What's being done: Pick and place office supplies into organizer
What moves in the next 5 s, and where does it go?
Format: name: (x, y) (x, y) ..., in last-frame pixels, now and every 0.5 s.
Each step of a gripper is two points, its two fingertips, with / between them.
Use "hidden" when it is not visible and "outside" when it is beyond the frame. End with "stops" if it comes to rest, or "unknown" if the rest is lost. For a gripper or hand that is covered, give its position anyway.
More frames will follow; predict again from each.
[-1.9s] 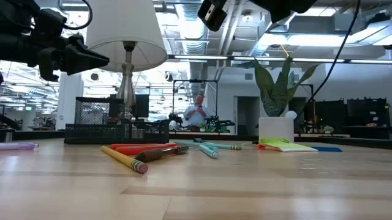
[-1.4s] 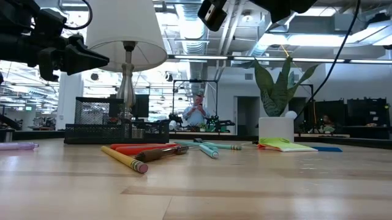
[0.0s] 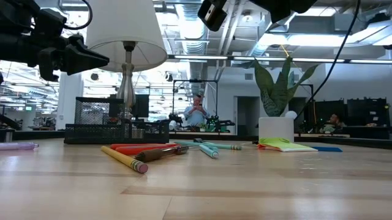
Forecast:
robot's left gripper: (109, 61)/(107, 63) (109, 61)/(107, 63) (109, 61)/(107, 63) (107, 57)/(103, 53) (108, 62)/(107, 56) (109, 60)/(107, 54) (106, 25)/(102, 14) (104, 9)/outside (126, 30)/(125, 23) stops
robot's right gripper: outside outside outside outside outside outside outside (254, 54)/(255, 61) (236, 123)/(239, 123) (245, 125)/(247, 129) (238, 145)/(242, 147)

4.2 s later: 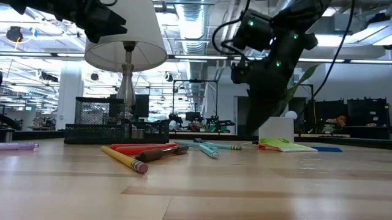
teal pencil: (205, 145) (205, 145) (205, 145) (205, 145) (205, 145) (204, 145) (202, 145) (197, 143) (190, 143) stops
yellow pencil: (124, 159) (124, 159) (124, 159) (124, 159) (124, 159) (123, 159) (119, 159) (56, 169) hidden hidden hidden
black mesh desk organizer: (114, 123) (114, 123) (114, 123) (114, 123) (114, 123) (114, 123) (114, 123) (111, 123) (108, 123) stops
red-handled pliers: (148, 149) (148, 149) (148, 149) (148, 149) (148, 149) (147, 149) (144, 149) (138, 150) (135, 150) stops
robot's left gripper: (127, 30)/(126, 22) (127, 31)/(126, 23) (127, 32)/(126, 24) (126, 32)/(125, 25) (125, 37)/(124, 29) (125, 38)/(124, 30) (125, 38)/(124, 30) (125, 38)/(124, 30) (135, 55)/(131, 49) (172, 84)/(169, 81) (206, 120)/(205, 120)
robot's right gripper: (246, 131)/(248, 132) (244, 134)/(248, 138) (238, 150)/(243, 151) (239, 149)/(245, 150) (238, 149)/(243, 150) (242, 158)/(246, 158) (243, 156)/(244, 156) (237, 120)/(237, 120) (243, 112)/(243, 112) (241, 108)/(241, 108) (241, 95)/(241, 95)

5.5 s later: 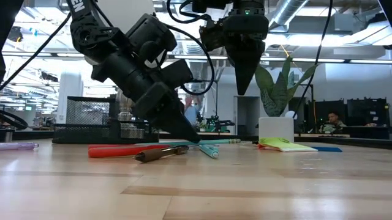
teal pencil: (187, 143) (187, 143) (187, 139) (170, 109) (122, 73) (83, 77) (82, 80) (83, 86) (86, 102) (81, 106) (79, 106)
robot's left gripper: (198, 139)/(198, 141) (194, 143)/(193, 145) (195, 142)/(195, 143) (197, 100)/(197, 100) (121, 70)/(121, 70) (97, 80)/(97, 81) (77, 74)/(76, 74) (78, 81)/(78, 81) (86, 92)/(80, 93) (99, 87)/(91, 90) (113, 67)/(108, 70)
robot's right gripper: (241, 95)/(241, 95) (240, 95)/(240, 95) (239, 95)/(239, 95) (234, 92)/(234, 92) (235, 87)/(235, 87) (226, 89)/(226, 89) (221, 89)/(221, 89) stops

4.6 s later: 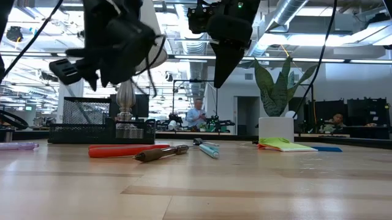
robot's left gripper: (102, 85)/(94, 88) (111, 56)/(108, 58) (81, 31)/(84, 26) (2, 81)/(0, 75) outside (6, 105)/(6, 103) outside outside outside/(3, 157) (11, 154)/(14, 155) (1, 161)/(3, 163)
robot's right gripper: (217, 88)/(217, 88) (217, 88)/(217, 88) (210, 90)/(210, 90) (180, 67)/(180, 67) (165, 92)/(165, 92) (165, 91)/(165, 91) (164, 90)/(164, 90) (160, 88)/(160, 88) (159, 87)/(159, 87) (158, 89)/(158, 89) (150, 81)/(150, 81)

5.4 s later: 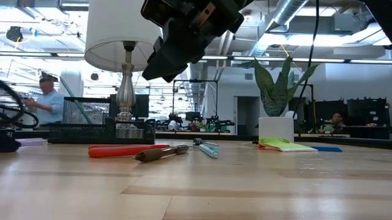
purple pen: (18, 142) (34, 64) (42, 36) (68, 60) (87, 84) (85, 105) (80, 113) stops
robot's left gripper: (19, 151)/(19, 151) (74, 56)/(75, 56) (66, 54)/(66, 54) (82, 77)/(82, 77) (90, 93)/(89, 93) (85, 103)/(82, 104) (90, 87)/(86, 88) (120, 23)/(115, 21) outside (98, 17)/(97, 17) (123, 61)/(125, 57)
robot's right gripper: (146, 74)/(146, 74) (127, 51)/(127, 51) (122, 68)/(122, 68) (109, 56)/(109, 56) (112, 59)/(112, 59) (117, 65)/(117, 65) (118, 66)/(118, 67) (165, 98)/(165, 98) (214, 57)/(214, 57) (238, 25)/(238, 25) (241, 72)/(241, 72)

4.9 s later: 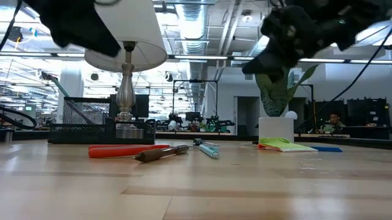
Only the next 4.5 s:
robot's left gripper: (119, 55)/(121, 51) (128, 76)/(130, 72) (84, 74)/(74, 65) (69, 83)/(57, 75) (57, 81)/(44, 71) (14, 47)/outside (6, 55)/outside outside outside outside
robot's right gripper: (241, 71)/(241, 71) (238, 85)/(238, 85) (224, 73)/(224, 73) (224, 69)/(224, 69) (200, 22)/(198, 28) (157, 25)/(156, 31) (156, 13)/(154, 19) outside/(151, 6) (153, 4)/(152, 11) (154, 7)/(153, 13)

